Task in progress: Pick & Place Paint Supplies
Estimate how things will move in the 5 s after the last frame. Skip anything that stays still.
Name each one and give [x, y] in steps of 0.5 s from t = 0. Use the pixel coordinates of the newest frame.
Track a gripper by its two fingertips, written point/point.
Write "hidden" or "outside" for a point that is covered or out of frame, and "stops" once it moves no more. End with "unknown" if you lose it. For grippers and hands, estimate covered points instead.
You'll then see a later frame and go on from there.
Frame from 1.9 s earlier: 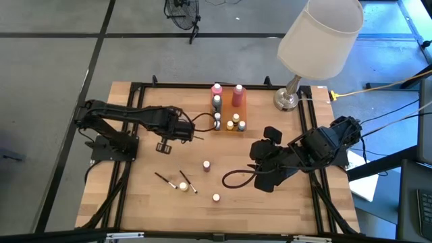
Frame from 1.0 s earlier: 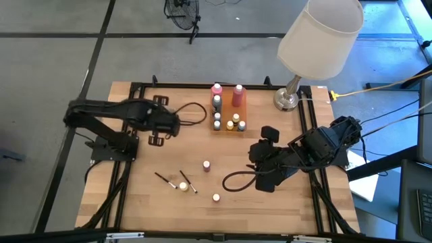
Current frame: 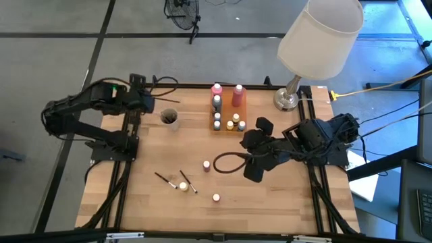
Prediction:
black-handled paintbrush: [164, 99] [158, 95] [163, 106] [165, 109] [165, 112] [166, 114] hidden hidden hidden hidden hidden
robot's left gripper: [147, 96]/[147, 96] [139, 82]/[139, 82] [152, 95]/[152, 95] [151, 96]/[151, 96] [148, 101]/[148, 101] [150, 105]/[150, 105] [156, 107]/[155, 107] [157, 110]/[156, 110] [161, 111]/[158, 112] [169, 105]/[166, 107] [173, 121]/[170, 131]
robot's right gripper: [237, 155]/[240, 144] [231, 150]/[235, 139] [228, 153]/[231, 142] [224, 157]/[227, 146] [222, 158]/[225, 147] [221, 158]/[225, 147] [222, 161]/[226, 150] [223, 161]/[226, 150] [224, 159]/[227, 148] [224, 158]/[228, 147] [225, 166]/[228, 156]

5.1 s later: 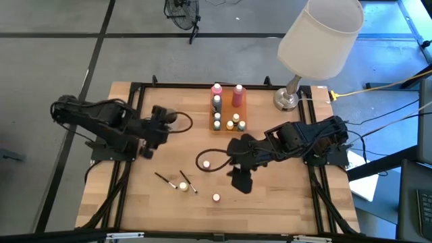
robot's left gripper: [171, 130]/[168, 141] [167, 151]/[162, 165] [165, 152]/[168, 165] [172, 167]/[176, 180] [155, 164]/[156, 178] [150, 167]/[150, 181] stops
robot's right gripper: [227, 174]/[230, 164] [225, 190]/[226, 179] [225, 202]/[227, 191] [219, 199]/[224, 190] [213, 201]/[218, 193] stops

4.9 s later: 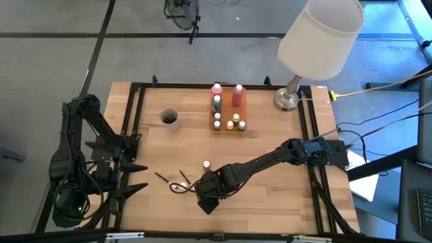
small red paint bottle: hidden hidden hidden hidden hidden hidden hidden hidden [238, 193] [236, 152] [236, 135]
robot's left gripper: [148, 169]/[148, 184] [148, 169]/[148, 184] [148, 169]/[148, 184] [148, 169]/[148, 184] [148, 169]/[148, 184] [148, 168]/[148, 183] [148, 168]/[148, 184] [154, 172]/[155, 187] [163, 162]/[167, 176] [167, 138]/[170, 152] [164, 125]/[166, 139]
robot's right gripper: [213, 201]/[220, 194] [213, 201]/[221, 193] [214, 202]/[221, 194] [214, 200]/[220, 195] [216, 201]/[220, 197] [219, 203]/[223, 199] [230, 205]/[233, 200] [243, 206]/[247, 201] [243, 198]/[247, 192] [243, 159]/[247, 154] [238, 132]/[242, 127]

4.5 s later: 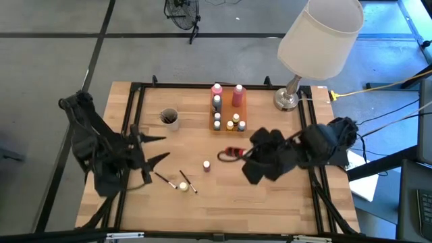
small red paint bottle: [236, 152] [236, 135] [236, 119] [237, 102] [238, 115] [238, 118] [237, 121] hidden hidden hidden hidden
robot's left gripper: [167, 138]/[170, 152] [164, 125]/[166, 139] [162, 125]/[163, 139] [161, 121]/[163, 135] stops
robot's right gripper: [243, 159]/[247, 154] [238, 132]/[242, 127] [238, 114]/[242, 109] [242, 106]/[245, 101] [245, 115]/[247, 110] [248, 123]/[250, 118] [246, 129]/[247, 124] [240, 129]/[241, 124] stops

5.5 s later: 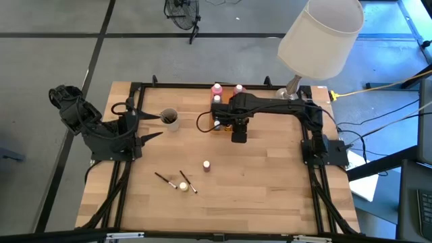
robot's right gripper: [240, 128]/[241, 123] [238, 128]/[239, 123] [237, 128]/[238, 122] [238, 128]/[238, 123] [236, 129]/[237, 124] [237, 130]/[238, 125] [237, 131]/[238, 125] [237, 134]/[238, 127] [240, 133]/[241, 124] [236, 130]/[237, 121] [228, 125]/[230, 115]

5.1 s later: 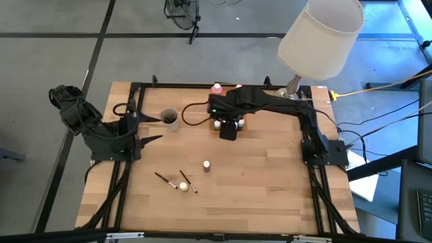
robot's left gripper: [162, 121]/[163, 136] [167, 138]/[166, 152] [166, 157]/[164, 170] [161, 172]/[155, 185] [167, 175]/[162, 188] [167, 181]/[163, 193] [174, 185]/[169, 196] [175, 187]/[170, 197] [178, 185]/[173, 195] stops
robot's right gripper: [225, 125]/[227, 115] [227, 135]/[229, 125] [224, 151]/[227, 141] [209, 187]/[210, 175] [221, 218]/[220, 205] [228, 230]/[227, 216] [229, 232]/[227, 217] [226, 225]/[226, 212] [222, 218]/[222, 205] [219, 213]/[219, 201] [220, 214]/[220, 202]

